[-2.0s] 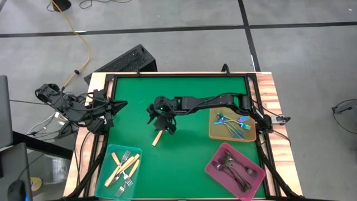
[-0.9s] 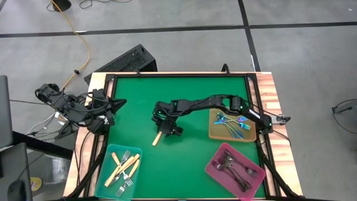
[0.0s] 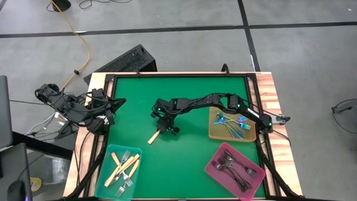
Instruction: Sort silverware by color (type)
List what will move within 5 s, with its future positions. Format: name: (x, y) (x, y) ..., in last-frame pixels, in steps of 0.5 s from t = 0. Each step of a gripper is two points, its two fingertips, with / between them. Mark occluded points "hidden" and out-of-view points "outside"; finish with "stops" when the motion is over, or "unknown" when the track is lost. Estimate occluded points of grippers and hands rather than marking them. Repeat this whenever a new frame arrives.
wooden-handled fork: (158, 132) (157, 129) (156, 123) (149, 132) (142, 140) (134, 150) (128, 158) (127, 167) (126, 171) (125, 170) (125, 167)
robot's left gripper: (126, 100)/(126, 100) (126, 100)/(126, 100) (126, 98)/(126, 98) (126, 98)/(126, 98) (124, 94)/(124, 94) stops
robot's right gripper: (162, 131)/(160, 130) (159, 129)/(158, 128) (156, 125)/(155, 124) (149, 123)/(148, 122) (143, 134)/(141, 132) (135, 153)/(134, 151) (127, 160)/(126, 158) (128, 166)/(126, 164) (125, 171)/(124, 169) (127, 172)/(125, 170) (126, 168)/(125, 166)

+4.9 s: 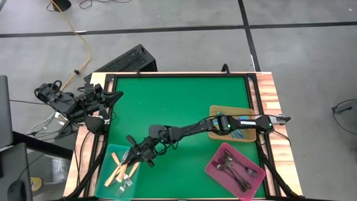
wooden-handled fork: (124, 166) (127, 168) (128, 169) (128, 168) (126, 166) (124, 173) (122, 176) stops
robot's left gripper: (123, 94)/(123, 94) (124, 94)/(124, 94) (123, 93)/(123, 93) (123, 92)/(123, 92) (123, 92)/(123, 92) (123, 93)/(123, 93) (124, 95)/(124, 95) (124, 95)/(124, 95) (125, 96)/(125, 96) (123, 99)/(123, 99) (119, 105)/(119, 105)
robot's right gripper: (126, 168)/(124, 166) (128, 169)/(126, 167) (129, 169)/(127, 167) (130, 169)/(128, 167) (128, 165)/(126, 163) (128, 165)/(125, 161) (123, 155)/(120, 149) (144, 135)/(140, 129) (193, 116)/(189, 110) (212, 115)/(208, 109) (232, 111)/(230, 105)

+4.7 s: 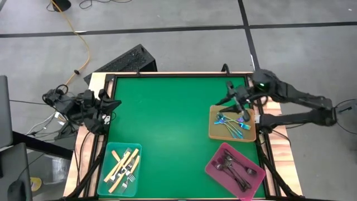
robot's left gripper: (122, 103)/(122, 103) (118, 105)/(118, 105) (126, 114)/(126, 114) (134, 119)/(134, 119) (131, 105)/(131, 105) stops
robot's right gripper: (217, 113)/(214, 107) (243, 112)/(241, 106) (234, 110)/(232, 105) (225, 116)/(224, 111) (222, 112)/(222, 107) stops

